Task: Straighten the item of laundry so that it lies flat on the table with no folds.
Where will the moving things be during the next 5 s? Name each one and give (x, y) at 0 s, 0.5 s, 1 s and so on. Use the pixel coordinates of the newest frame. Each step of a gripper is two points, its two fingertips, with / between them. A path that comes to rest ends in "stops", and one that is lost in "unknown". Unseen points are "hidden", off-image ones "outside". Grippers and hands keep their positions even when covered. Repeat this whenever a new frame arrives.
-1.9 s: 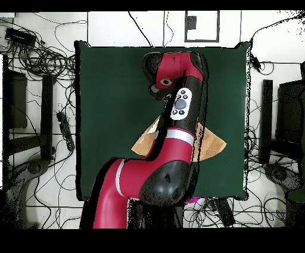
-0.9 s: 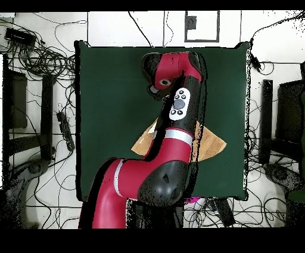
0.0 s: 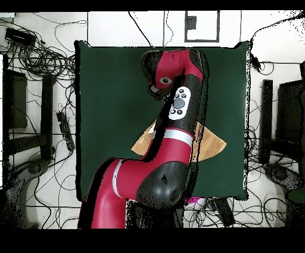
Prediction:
tan towel: (178, 139) (178, 139) (178, 139) (178, 139) (178, 138) (178, 137) (178, 137) (178, 135) (177, 128) (174, 111) (165, 88)
gripper: (175, 108)/(180, 113) (176, 112)/(182, 117) (177, 112)/(183, 117) (177, 110)/(183, 115) (180, 105)/(185, 110) (180, 104)/(186, 110) (182, 109)/(182, 109) (181, 107)/(181, 107) (180, 100)/(180, 100) (177, 86)/(177, 86) (165, 48)/(165, 48)

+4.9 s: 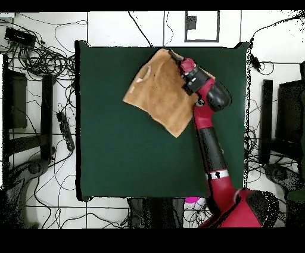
tan towel: (169, 89) (148, 85) (141, 89) stops
gripper: (166, 48)/(166, 48) (119, 54)/(119, 54) (98, 66)/(106, 66) (99, 66)/(107, 67) (110, 65)/(119, 67) (127, 74)/(136, 76) (128, 95)/(137, 97) (127, 84)/(136, 88) (125, 84)/(134, 89) (114, 104)/(122, 108) (115, 100)/(122, 106)

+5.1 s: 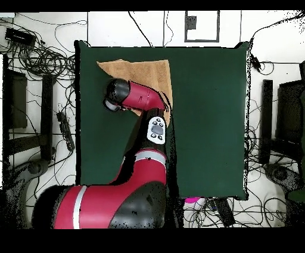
gripper: (115, 100)/(122, 106) (112, 110)/(119, 116) (111, 106)/(118, 112) (112, 83)/(120, 89) (115, 76)/(123, 81) (119, 75)/(126, 80) (118, 76)/(126, 81) (118, 74)/(126, 79) (118, 65)/(126, 72) (120, 70)/(128, 76) (123, 77)/(131, 83)

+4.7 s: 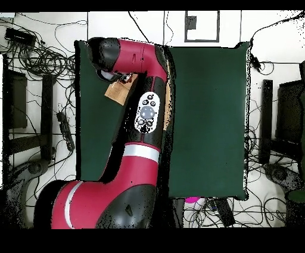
gripper: (121, 71)/(129, 77) (124, 78)/(131, 84) (125, 83)/(132, 89) (126, 88)/(133, 94) (125, 91)/(132, 97) (126, 92)/(132, 98) (128, 101)/(134, 107) (131, 110)/(137, 116) (129, 111)/(135, 117) (111, 102)/(118, 109) (105, 78)/(112, 87)

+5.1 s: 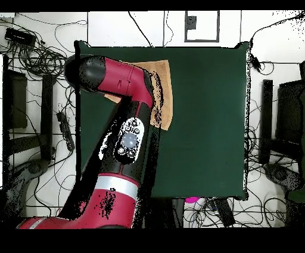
tan towel: (141, 89) (141, 89) (141, 89) (141, 89) (142, 90) (143, 92) (145, 96) (147, 99) stops
gripper: (107, 72)/(114, 81) (113, 75)/(119, 83) (114, 86)/(120, 92) (113, 90)/(119, 96) (119, 93)/(120, 94) (119, 94)/(119, 94) (123, 104)/(123, 104) (128, 110)/(128, 110) (133, 104)/(133, 104) (133, 105)/(133, 105) (131, 110)/(131, 110)

